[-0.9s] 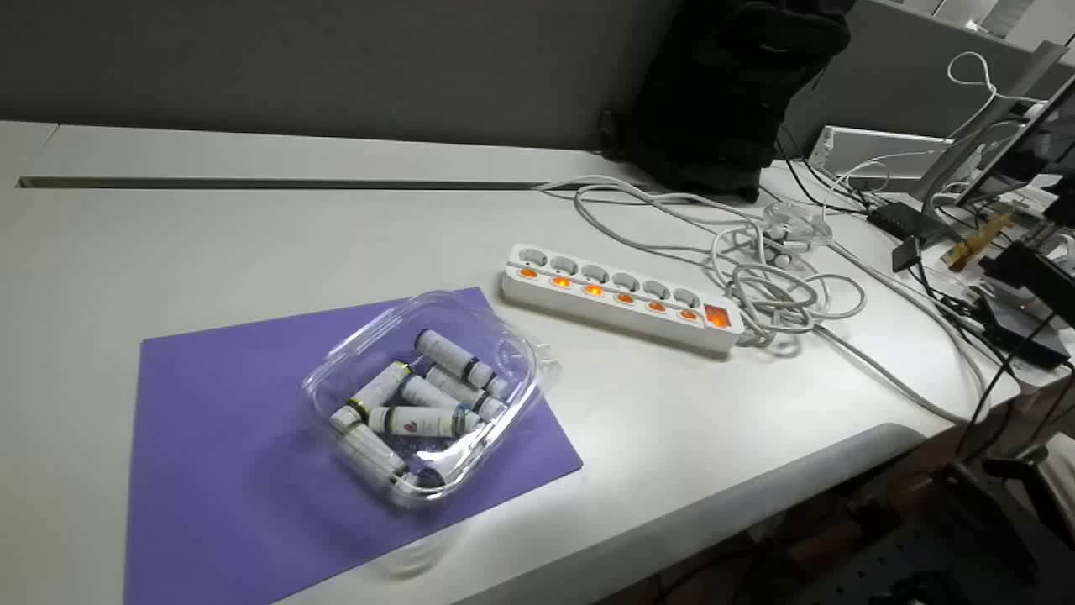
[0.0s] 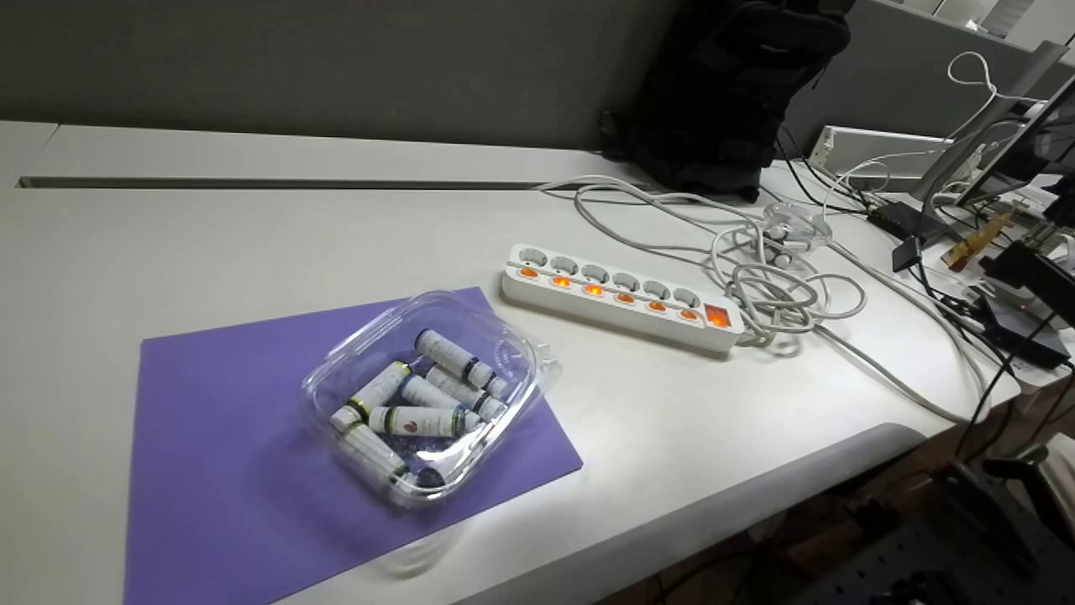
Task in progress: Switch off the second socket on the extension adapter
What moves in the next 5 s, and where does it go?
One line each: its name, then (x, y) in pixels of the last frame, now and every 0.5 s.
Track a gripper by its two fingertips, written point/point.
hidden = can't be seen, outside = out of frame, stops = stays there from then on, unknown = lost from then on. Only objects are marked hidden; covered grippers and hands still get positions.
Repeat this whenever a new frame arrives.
black robot gripper: outside outside outside (531, 59)/(569, 76) (543, 110)/(569, 122) (554, 161)/(569, 168) (565, 210)/(572, 213) (576, 255)/(583, 257) (579, 279)/(586, 281) (576, 286)/(582, 287) (562, 287)/(569, 289)

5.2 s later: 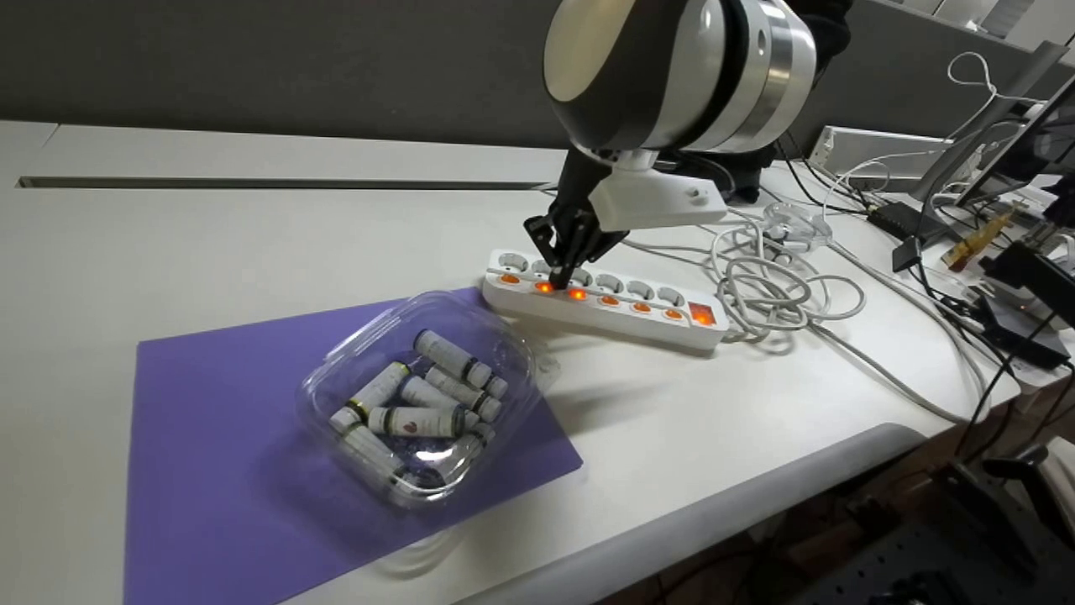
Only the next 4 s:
black robot gripper: (554, 287)/(561, 289) (545, 295)/(552, 298) (539, 294)/(545, 297) (533, 288)/(539, 292) (527, 283)/(533, 286) (529, 271)/(536, 275) (533, 261)/(540, 265) (536, 279)/(542, 283) (534, 282)/(541, 285)

